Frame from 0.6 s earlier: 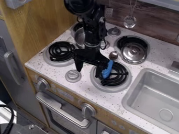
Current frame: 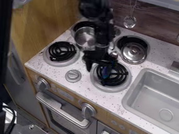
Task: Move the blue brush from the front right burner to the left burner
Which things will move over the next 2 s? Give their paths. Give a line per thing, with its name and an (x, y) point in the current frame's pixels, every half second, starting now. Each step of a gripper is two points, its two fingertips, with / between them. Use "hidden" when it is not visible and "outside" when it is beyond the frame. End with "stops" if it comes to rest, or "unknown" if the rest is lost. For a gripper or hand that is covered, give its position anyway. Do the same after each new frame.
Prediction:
blue-handled spoon (brush): (109, 65) (109, 65) (104, 61) (87, 52) (63, 51)
black robot gripper: (89, 71)/(107, 77) (98, 73)/(116, 79) (96, 68)/(108, 72) (79, 58)/(89, 61) (55, 59)/(65, 60)

